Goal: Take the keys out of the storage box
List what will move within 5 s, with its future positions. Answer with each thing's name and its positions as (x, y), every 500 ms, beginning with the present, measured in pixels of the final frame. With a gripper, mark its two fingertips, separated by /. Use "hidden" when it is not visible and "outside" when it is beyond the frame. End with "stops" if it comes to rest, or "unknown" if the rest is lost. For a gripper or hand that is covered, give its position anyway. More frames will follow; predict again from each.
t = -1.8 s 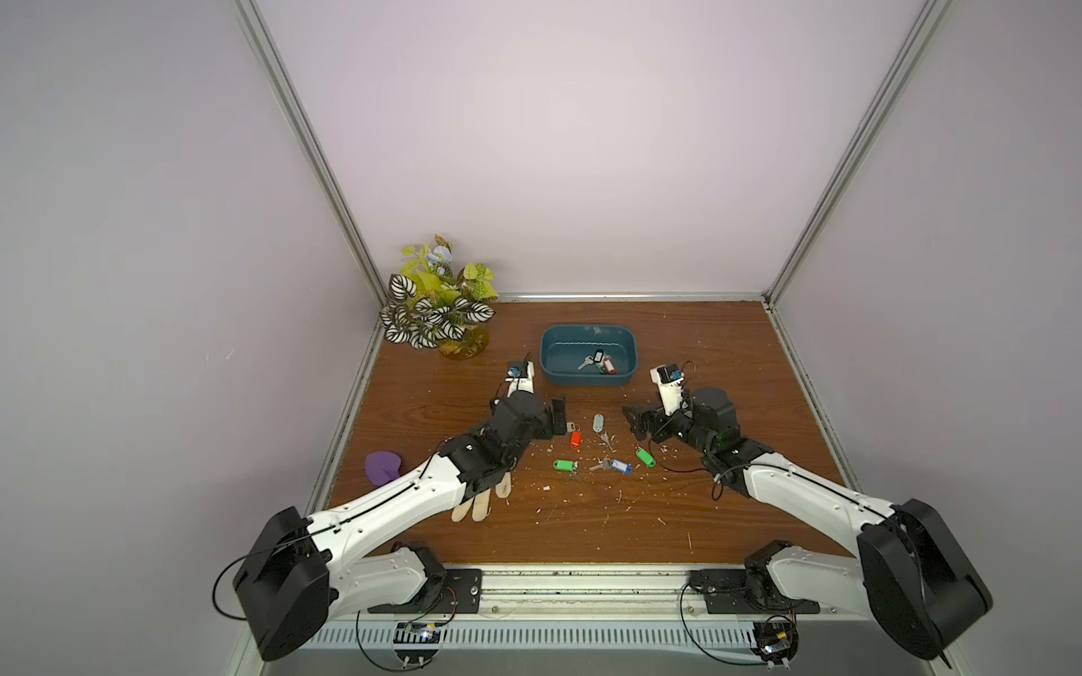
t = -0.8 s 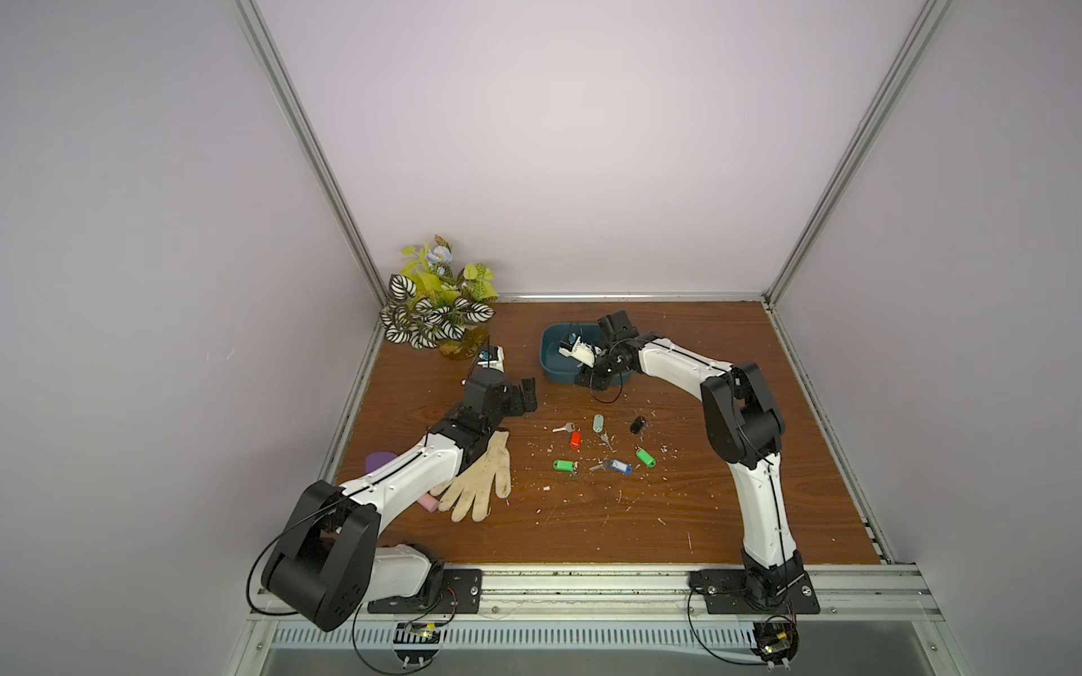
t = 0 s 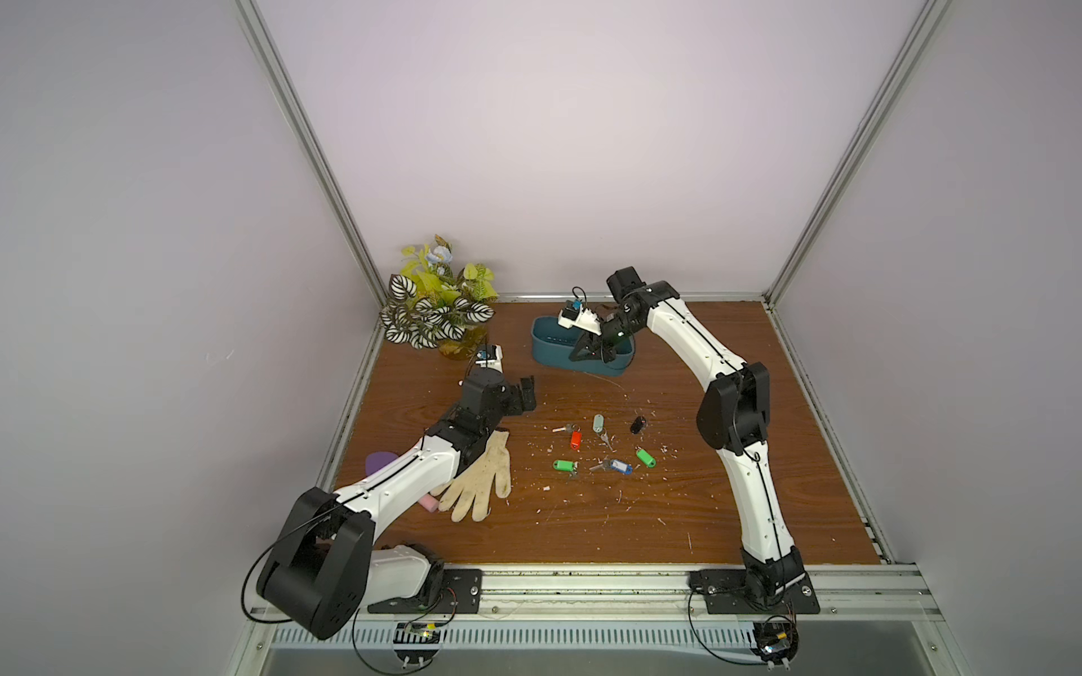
teal storage box: (583, 345) (585, 354) (587, 362) stops
robot's left gripper: (493, 381)/(532, 378) (493, 381)/(532, 378) (493, 381)/(532, 378) (493, 381)/(532, 378) (493, 380)/(531, 377) (514, 360)/(545, 355) (535, 369)/(559, 363) (536, 380)/(560, 374) (505, 365)/(535, 359) (497, 370)/(529, 365) (495, 366)/(529, 361)
robot's right gripper: (571, 356)/(571, 354) (573, 365)/(573, 364) (572, 367)/(573, 365) (572, 387)/(574, 382) (579, 384)/(592, 368) (618, 381)/(644, 380) (613, 375)/(631, 378) (618, 358)/(638, 360) (586, 344)/(601, 338) (587, 362)/(601, 356) (587, 362)/(600, 355)

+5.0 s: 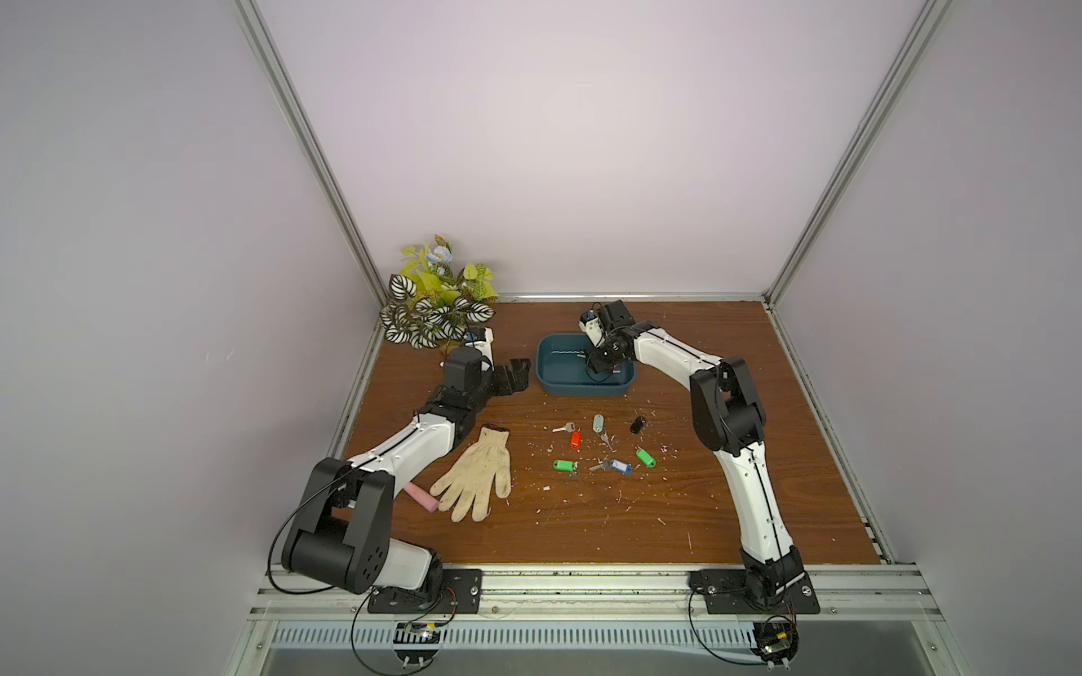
key with black tag: hidden hidden hidden (607, 353) hidden (664, 515) stops
robot's left gripper: (495, 366)/(529, 361) (496, 365)/(529, 361) (496, 364)/(529, 359) (497, 363)/(530, 358) (506, 355)/(539, 353) (517, 354)/(551, 355) (520, 356)/(554, 358) (558, 360)/(594, 365) (589, 345)/(621, 353) (585, 355)/(612, 366) (584, 353)/(608, 364)
robot's right gripper: (587, 362)/(600, 355) (595, 358)/(596, 357) (595, 340)/(595, 340) (613, 351)/(614, 351) (636, 466)/(636, 465) (668, 508)/(668, 508) (658, 511)/(659, 511) (636, 429)/(677, 422) (656, 379)/(698, 376) (652, 379)/(692, 376) (648, 367)/(686, 363)

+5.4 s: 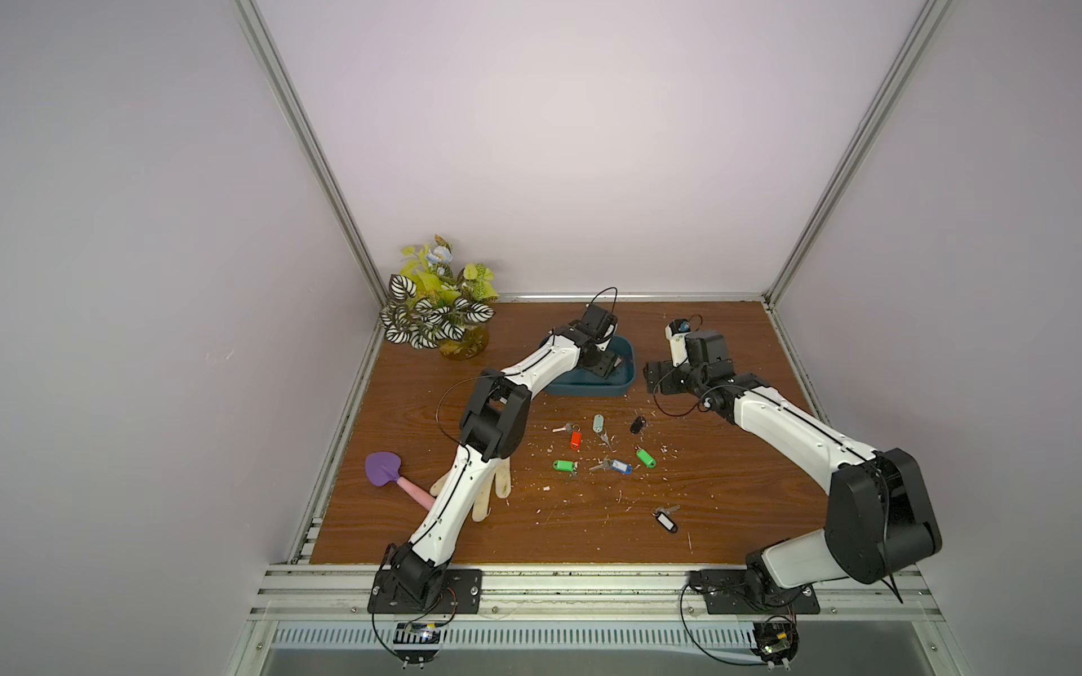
key with pale green tag: hidden hidden hidden hidden hidden hidden hidden (584, 355) (600, 427) (614, 503) (615, 502)
robot's left gripper: (591, 357)/(611, 366) (575, 351)/(593, 356) (571, 342)/(590, 348) (572, 351)/(590, 355) (577, 357)/(589, 360) (584, 356)/(584, 356) (583, 350)/(583, 350) (577, 330)/(577, 330) (599, 424)/(599, 424) (617, 502)/(617, 502) (601, 494)/(626, 513)

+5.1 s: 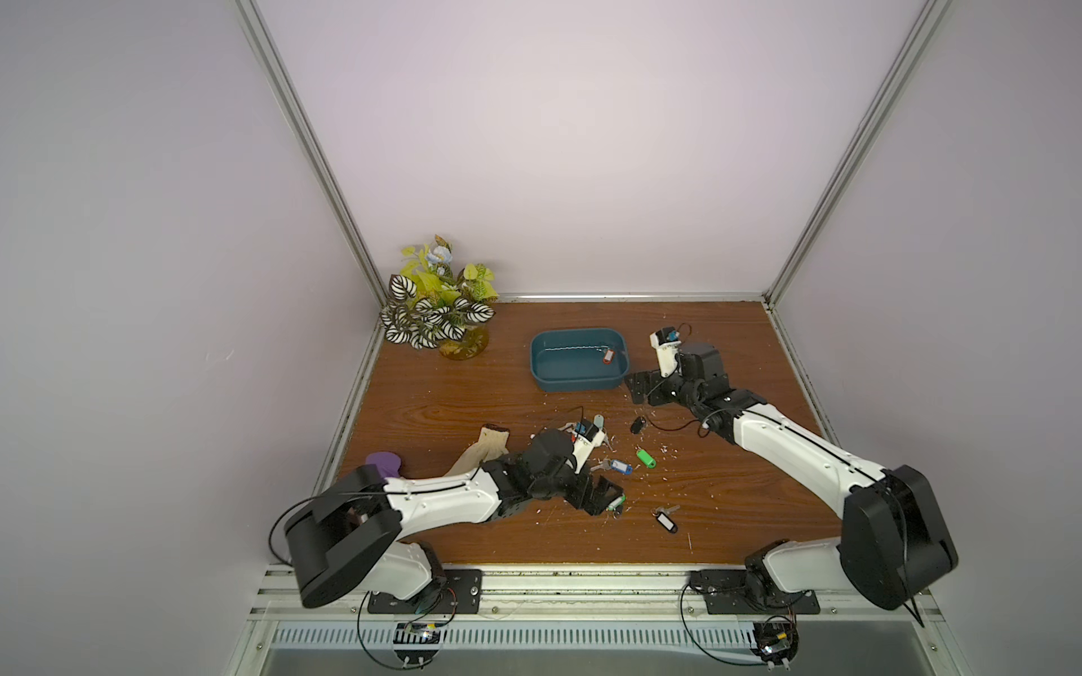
robot's left gripper: (592, 471)/(621, 492) (537, 399)/(571, 408) (526, 402)/(561, 411) (524, 403)/(560, 413) (523, 404)/(559, 414) (523, 403)/(559, 413) (522, 403)/(558, 413) (522, 403)/(558, 413) (522, 404)/(558, 414) (521, 403)/(557, 413) (514, 396)/(551, 403)
robot's right gripper: (625, 378)/(661, 371) (589, 354)/(612, 349) (591, 354)/(612, 353) (585, 348)/(605, 347) (566, 340)/(585, 337) (581, 338)/(597, 336) (585, 340)/(603, 339) (587, 339)/(595, 338) (591, 338)/(591, 338) (589, 334)/(589, 334) (582, 327)/(582, 327)

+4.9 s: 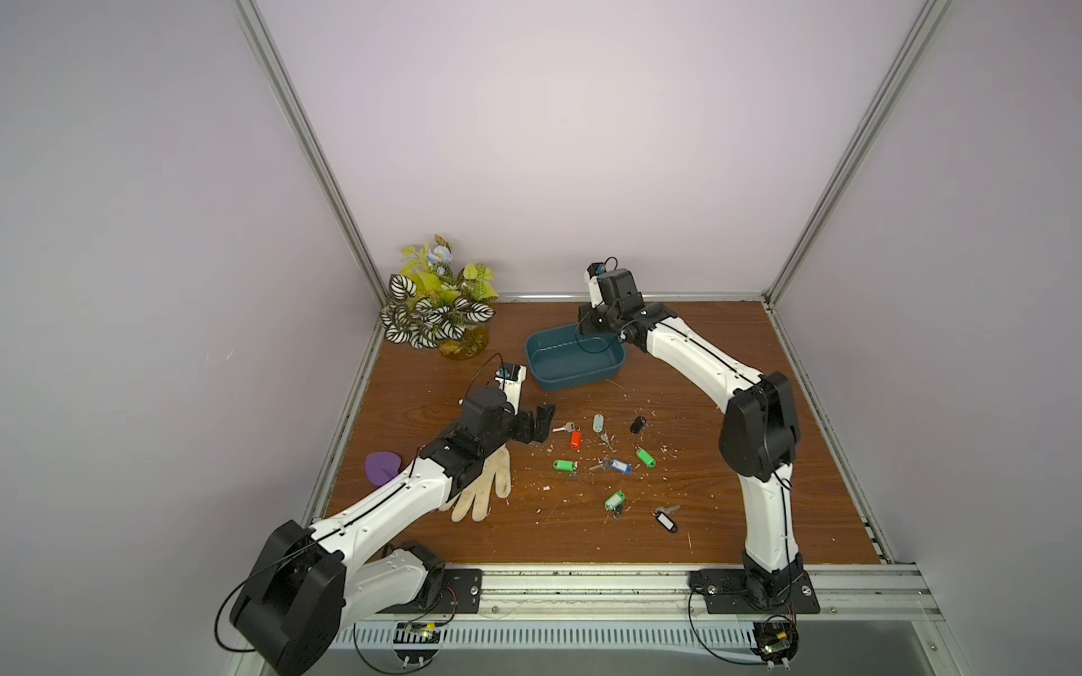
robot's left gripper: (517, 398)/(554, 406) (484, 402)/(521, 396) (485, 407)/(520, 399) (488, 410)/(523, 402) (476, 402)/(513, 393) (462, 403)/(500, 391) (416, 430)/(460, 421) (411, 407)/(453, 399) (419, 391)/(461, 385) stops
robot's right gripper: (583, 314)/(583, 314) (561, 458)/(561, 458) (562, 517)/(562, 516) (570, 524)/(580, 504) (602, 426)/(639, 400) (656, 383)/(697, 380) (696, 386)/(739, 388) (703, 380)/(749, 381) (703, 392)/(745, 393) (711, 390)/(754, 394) (711, 389)/(754, 393)

